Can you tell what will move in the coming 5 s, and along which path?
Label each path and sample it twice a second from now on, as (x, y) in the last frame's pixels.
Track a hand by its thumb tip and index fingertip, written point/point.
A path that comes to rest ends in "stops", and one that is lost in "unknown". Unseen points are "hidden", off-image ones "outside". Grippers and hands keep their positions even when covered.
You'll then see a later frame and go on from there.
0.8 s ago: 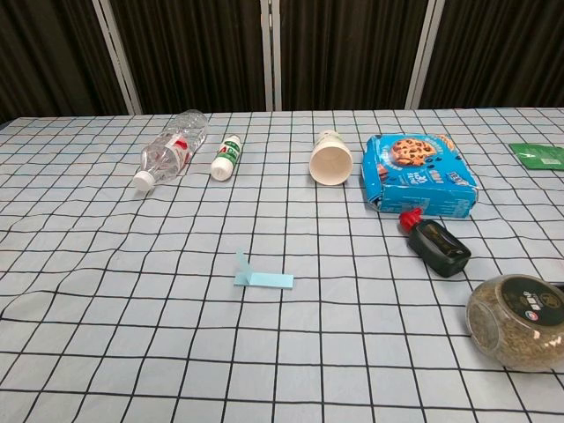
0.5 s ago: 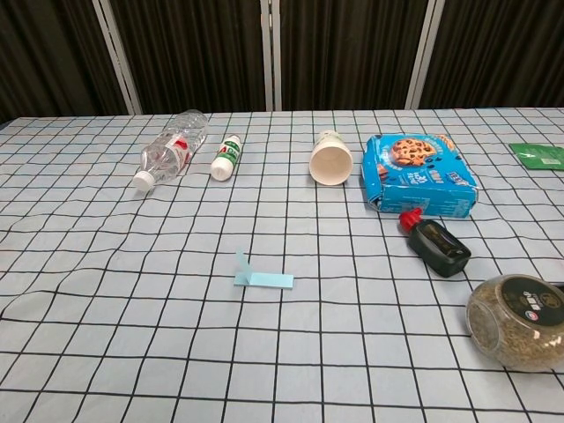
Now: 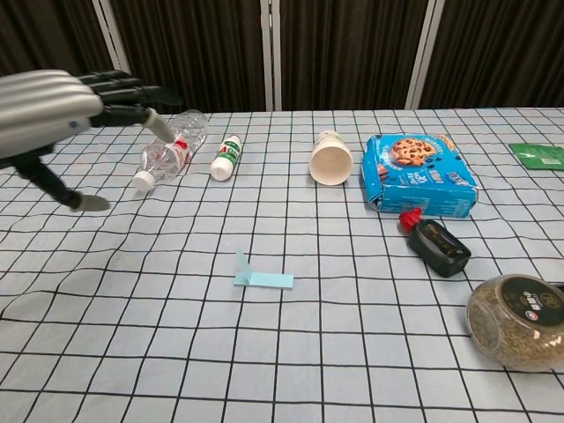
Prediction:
light blue sticky note: (245, 267) (245, 267) (245, 267) (246, 264) (251, 246) (268, 164) (289, 79) (329, 42) (337, 38) (339, 38) (348, 41)
pink and blue sticky note pad: (264, 280) (264, 280) (264, 280) (264, 279) (263, 265) (266, 195) (289, 118) (333, 84) (344, 81) (344, 81) (352, 84)
left robot hand: (108, 204)/(172, 140) (200, 247)/(236, 225) (228, 261)/(253, 249) (236, 256)/(250, 250) (246, 236)/(251, 235) (265, 151)/(269, 149) (286, 64)/(290, 61) (325, 27)/(328, 23) (332, 24)/(335, 20) (334, 24)/(337, 19) (342, 27)/(346, 23)
right robot hand: outside outside outside outside outside outside (522, 168)/(480, 110) (393, 145)/(378, 110) (369, 123)/(365, 94) (367, 108)/(366, 92) (367, 104)/(367, 89)

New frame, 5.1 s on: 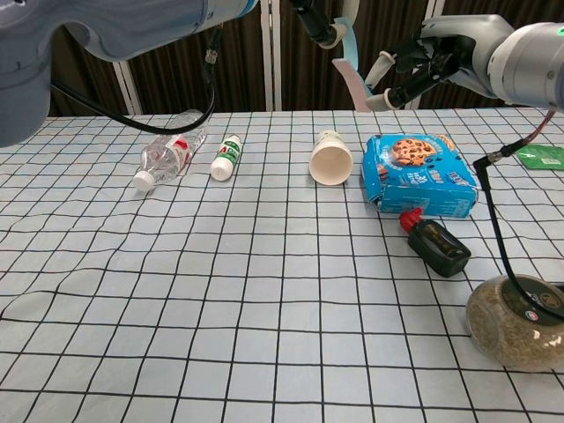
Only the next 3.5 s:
light blue sticky note: (350, 42) (360, 43) (367, 36) (371, 38) (369, 33) (362, 16) (295, 50) (229, 156)
pink and blue sticky note pad: (353, 85) (357, 86) (364, 79) (371, 81) (376, 90) (394, 128) (400, 167) (387, 221)
left robot hand: (345, 28)/(348, 24) (356, 29)/(360, 25) (362, 23)/(366, 18) (367, 26)/(370, 20) (365, 23)/(369, 19) (352, 7)/(357, 5) (284, 35)/(289, 33) (156, 91)/(179, 22)
right robot hand: (367, 103)/(368, 88) (369, 100)/(371, 89) (369, 98)/(374, 85) (371, 96)/(378, 84) (376, 104)/(382, 92) (394, 140)/(398, 129) (407, 167)/(402, 143) (451, 169)/(431, 96)

